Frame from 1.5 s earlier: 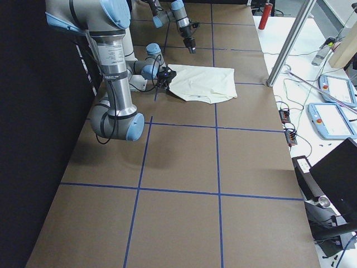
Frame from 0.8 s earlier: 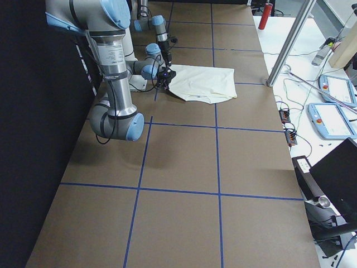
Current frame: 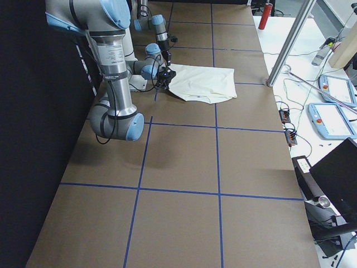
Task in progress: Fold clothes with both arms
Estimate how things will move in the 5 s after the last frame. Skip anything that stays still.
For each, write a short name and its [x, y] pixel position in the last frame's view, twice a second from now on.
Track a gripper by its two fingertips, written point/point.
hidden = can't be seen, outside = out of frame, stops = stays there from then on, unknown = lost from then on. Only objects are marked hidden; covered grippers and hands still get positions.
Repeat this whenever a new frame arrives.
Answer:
cream cloth garment: [202, 83] [200, 83] [198, 82] [198, 81] [201, 81] [203, 80] [206, 80] [207, 80] stops
robot's left gripper: [169, 65]/[170, 65] [161, 61]/[161, 61] [163, 54]/[163, 54] [185, 49]/[185, 50] [199, 53]/[199, 54] [207, 57]/[207, 57] [215, 60]/[215, 60] [222, 56]/[223, 57] [220, 55]/[220, 55] [212, 61]/[212, 61] [206, 63]/[206, 63]
robot's right gripper: [168, 90]/[168, 90] [164, 86]/[164, 86] [170, 78]/[170, 79] [189, 79]/[189, 79] [201, 83]/[200, 83] [206, 86]/[206, 87] [209, 88]/[209, 88] [211, 90]/[211, 91] stops

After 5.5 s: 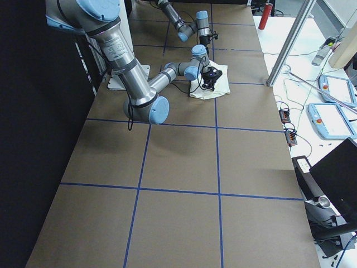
robot's left gripper: [208, 64]/[208, 64] [210, 65]/[210, 65] [207, 65]/[207, 65] [206, 65]/[206, 65] [203, 66]/[203, 66] [193, 65]/[193, 65] [188, 61]/[188, 61] [191, 63]/[191, 63] [197, 67]/[197, 67] [199, 67]/[199, 67] [200, 67]/[200, 67]

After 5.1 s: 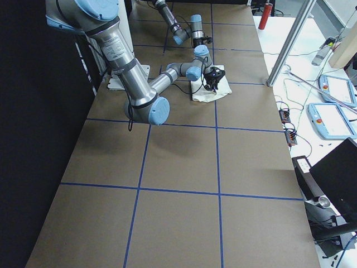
robot's left gripper: [200, 66]/[200, 66] [205, 61]/[205, 61] [214, 51]/[214, 51] [220, 34]/[220, 34] [223, 11]/[223, 11] outside outside outside outside outside outside
robot's right gripper: [216, 90]/[215, 92] [224, 86]/[217, 95] [219, 94]/[213, 106] [214, 115]/[211, 128] [220, 147]/[220, 165] [215, 162]/[216, 181] [211, 167]/[212, 187] [207, 172]/[208, 191] [208, 174]/[208, 194] [213, 166]/[215, 185] [211, 163]/[213, 181]

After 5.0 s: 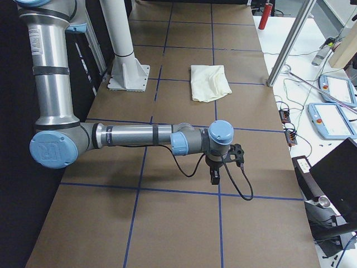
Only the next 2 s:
robot's right gripper: [211, 163]/[213, 181] [209, 162]/[211, 181] [207, 163]/[208, 182] [206, 169]/[206, 187] [206, 169]/[206, 188]

